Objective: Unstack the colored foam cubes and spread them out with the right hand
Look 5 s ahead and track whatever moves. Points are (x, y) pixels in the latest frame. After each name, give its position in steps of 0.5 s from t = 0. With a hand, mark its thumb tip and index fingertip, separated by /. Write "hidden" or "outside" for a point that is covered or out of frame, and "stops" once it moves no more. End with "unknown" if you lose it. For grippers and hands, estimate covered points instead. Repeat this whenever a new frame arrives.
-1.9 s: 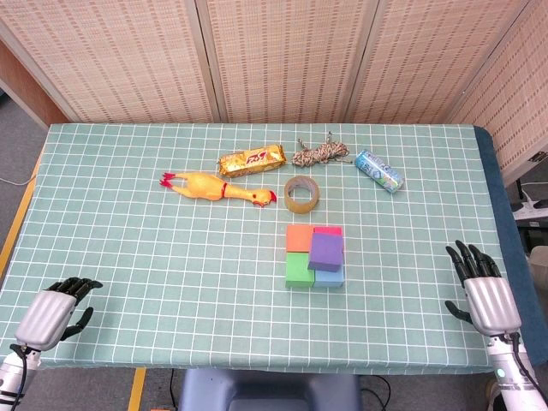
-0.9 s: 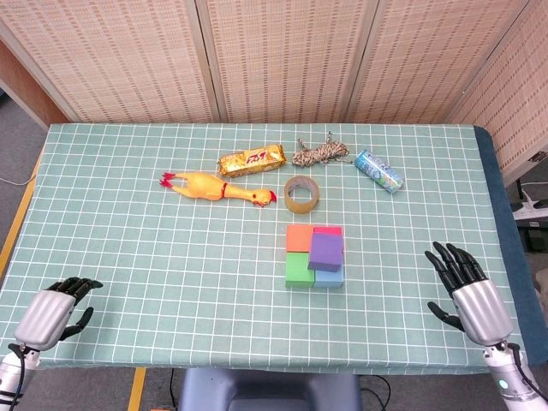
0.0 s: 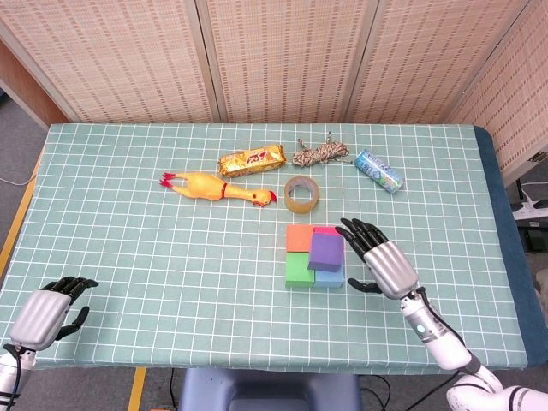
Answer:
purple foam cube: (325, 253) (325, 250) (323, 249) (326, 249) (357, 253) (421, 267) (430, 264) (440, 275) stops
light blue foam cube: (329, 270) (328, 269) (328, 268) (328, 268) (328, 268) (328, 268) (328, 268) (328, 268) (328, 268) (322, 270) (316, 272)
green foam cube: (300, 270) (300, 270) (300, 270) (300, 270) (300, 270) (300, 270) (300, 270) (300, 270) (300, 270) (294, 272) (288, 277)
right robot hand: (348, 280)/(336, 228) (334, 266)/(322, 215) (325, 269)/(310, 218) (324, 267)/(311, 224) (354, 267)/(348, 235) (416, 284)/(411, 246) (411, 289)/(402, 240) (383, 299)/(368, 256) (364, 292)/(350, 252) (347, 298)/(330, 258) (343, 303)/(324, 262)

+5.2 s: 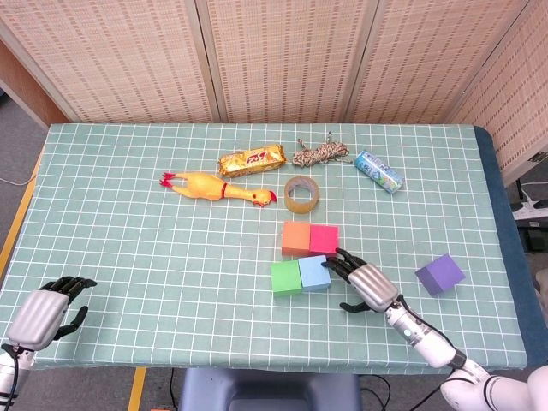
red foam cube: (324, 240) (328, 235) (327, 235) (326, 236) (333, 239) (363, 260) (389, 285) (380, 283) stops
right robot hand: (341, 305)/(322, 264) (349, 289)/(333, 248) (345, 273)/(332, 232) (335, 257)/(322, 217) (336, 254)/(326, 219) (367, 275)/(357, 242) (390, 296)/(374, 259) (369, 283)/(347, 239) (346, 259)/(313, 223) (316, 246)/(286, 219) (305, 244)/(274, 217)

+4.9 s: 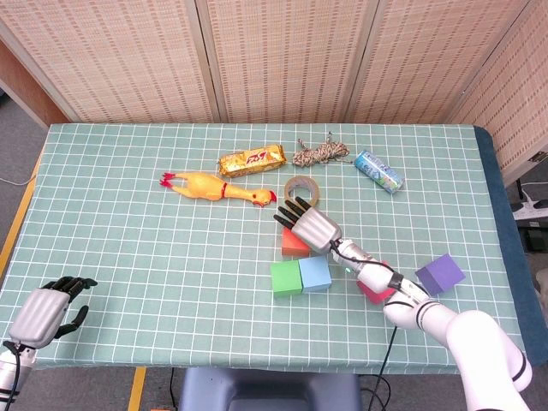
orange foam cube: (296, 239) (293, 239) (301, 238) (329, 233) (363, 237) (377, 239) stops
light blue foam cube: (314, 273) (314, 273) (314, 273) (314, 273) (314, 273) (314, 273) (314, 273) (313, 275) (308, 277) (335, 243) (335, 245)
right robot hand: (305, 243)/(274, 217) (303, 247)/(272, 217) (315, 249)/(286, 216) (342, 244)/(319, 211) (376, 247)/(356, 207) (368, 265)/(346, 222) (345, 289)/(324, 243) (326, 301)/(304, 253) (320, 292)/(303, 257) (344, 259)/(331, 225) (344, 261)/(325, 216)

